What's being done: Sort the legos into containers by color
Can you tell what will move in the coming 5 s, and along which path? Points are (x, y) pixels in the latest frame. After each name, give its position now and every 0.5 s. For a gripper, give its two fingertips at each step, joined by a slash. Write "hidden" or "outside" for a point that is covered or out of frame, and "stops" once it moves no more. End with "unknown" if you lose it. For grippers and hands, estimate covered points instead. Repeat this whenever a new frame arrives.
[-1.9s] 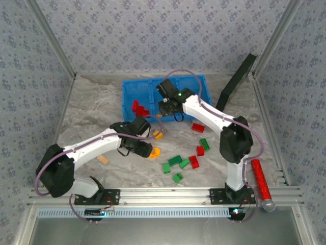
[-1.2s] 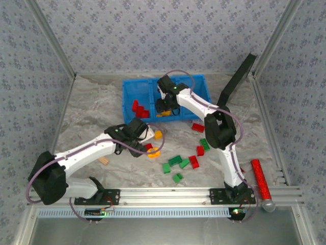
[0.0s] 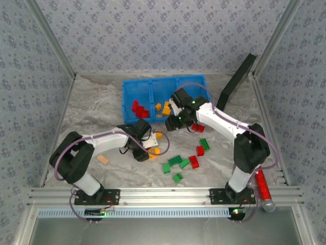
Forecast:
red brick: (148, 148) (148, 146) (146, 131) hidden hidden hidden hidden hidden (144, 103) stops
robot's left gripper: (142, 148)/(145, 157) (143, 148)/(145, 153) (139, 134)/(142, 138) (137, 102)/(141, 105) (138, 108)/(142, 110) (136, 107)/(145, 111) (135, 96)/(144, 100) (130, 106)/(140, 110) (142, 133)/(151, 142) (151, 141)/(159, 152) (151, 146)/(158, 157)
robot's right gripper: (170, 128)/(179, 125) (175, 147)/(186, 144) (172, 161)/(176, 147) (174, 167)/(173, 152) (176, 165)/(172, 150) (175, 166)/(171, 153) (174, 164)/(172, 159) (175, 137)/(176, 134) (190, 98)/(192, 95) (190, 99)/(193, 98) (189, 100)/(194, 98)

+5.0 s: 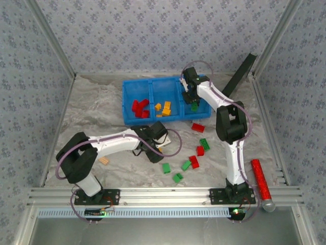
rounded yellow brick: (155, 152) hidden hidden (162, 96) hidden hidden hidden (169, 111) (169, 111) hidden hidden
robot's left gripper: (151, 146)/(158, 157) (153, 148)/(159, 158) (153, 148)/(156, 154) (157, 100)/(162, 104) (160, 101)/(165, 105) (160, 102)/(165, 106) (160, 102)/(168, 107) (145, 99)/(156, 105) (117, 121)/(132, 125) (115, 138)/(130, 140) (122, 139)/(136, 144)
robot's right gripper: (189, 100)/(194, 98) (186, 100)/(193, 97) (192, 97)/(204, 93) (192, 147)/(204, 145) (195, 152)/(204, 152) (196, 153)/(205, 153) (197, 152)/(202, 152) (186, 129)/(191, 128) (149, 95)/(153, 93) (134, 106)/(138, 103) (133, 113)/(138, 106)

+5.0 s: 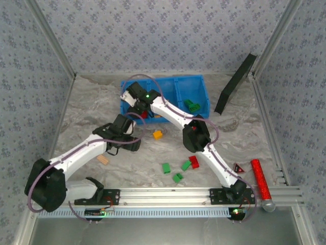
long yellow brick: hidden (132, 144) (133, 145) hidden hidden hidden hidden hidden hidden (171, 108) hidden
robot's left gripper: (122, 139)/(136, 143) (127, 138)/(138, 145) (133, 143)/(138, 146) (138, 129)/(142, 131) (160, 90)/(164, 92) (171, 98)/(175, 101) (169, 102)/(174, 105) (164, 106)/(173, 110) (161, 91)/(172, 96) (132, 89)/(148, 94) (117, 118)/(134, 120)
robot's right gripper: (132, 113)/(138, 106) (130, 102)/(137, 94) (153, 93)/(161, 86) (179, 119)/(189, 115) (167, 135)/(175, 130) (156, 138)/(163, 131) (153, 138)/(160, 130) (152, 140)/(160, 133) (154, 137)/(159, 132) (157, 119)/(163, 114) (161, 104)/(167, 100)

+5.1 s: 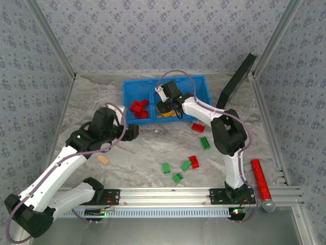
long green brick: (205, 143) (205, 143) (205, 143) (205, 143) (205, 143) (205, 143) (205, 143) (205, 143) (205, 143) (202, 135) (197, 121)
robot's left gripper: (120, 125)/(136, 128) (133, 149)/(151, 150) (153, 160)/(171, 162) (158, 167)/(173, 169) (161, 169)/(166, 170) (175, 118)/(181, 119) (194, 97)/(199, 99) (191, 101)/(196, 102) (191, 105)/(200, 107) (194, 96)/(204, 98) (181, 90)/(198, 96)
robot's right gripper: (161, 106)/(167, 102) (164, 108)/(170, 105) (162, 106)/(170, 101) (162, 102)/(171, 96) (177, 100)/(188, 95) (200, 124)/(214, 123) (203, 136)/(218, 137) (200, 143)/(213, 145) (200, 146)/(213, 146) (201, 145)/(208, 145) (202, 137)/(207, 137)

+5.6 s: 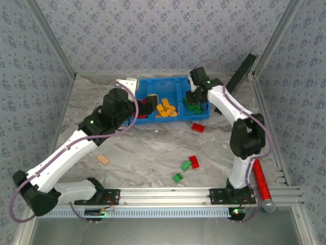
robot's left gripper: (135, 93)/(155, 96) (136, 130)/(155, 135) (162, 150)/(176, 161) (181, 156)/(191, 168) (182, 166)/(187, 172) (182, 164)/(185, 167) (187, 127)/(190, 130) (193, 101)/(196, 104) (190, 105)/(193, 107) (189, 109)/(195, 113) (188, 98)/(197, 104)
robot's right gripper: (191, 101)/(196, 100) (187, 103)/(192, 101) (185, 102)/(194, 100) (192, 96)/(202, 94) (208, 105)/(221, 104) (212, 135)/(225, 135) (207, 142)/(220, 144) (204, 148)/(216, 151) (198, 151)/(211, 154) (194, 153)/(207, 155) (191, 157)/(202, 158)

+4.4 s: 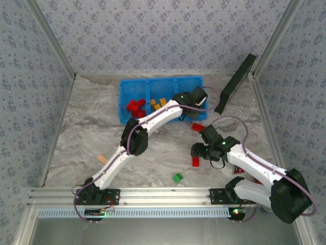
red brick: (196, 160) (196, 160) (197, 160) hidden hidden hidden (131, 106) hidden (132, 106) stops
robot's left gripper: (188, 109)/(194, 113) (189, 99)/(198, 105) (171, 95)/(182, 101) (123, 113)/(136, 116) (112, 137)/(126, 139) (118, 152)/(133, 155) (132, 162)/(147, 170) (156, 166)/(169, 179) (167, 169)/(178, 184) (173, 170)/(182, 183) (173, 175)/(178, 181)
robot's right gripper: (194, 153)/(207, 155) (191, 155)/(203, 157) (194, 159)/(199, 158) (181, 130)/(186, 129) (149, 103)/(153, 100) (132, 105)/(135, 101) (134, 107)/(138, 101) (132, 108)/(139, 99) (132, 95)/(142, 83) (164, 85)/(180, 75) (207, 99)/(227, 97)

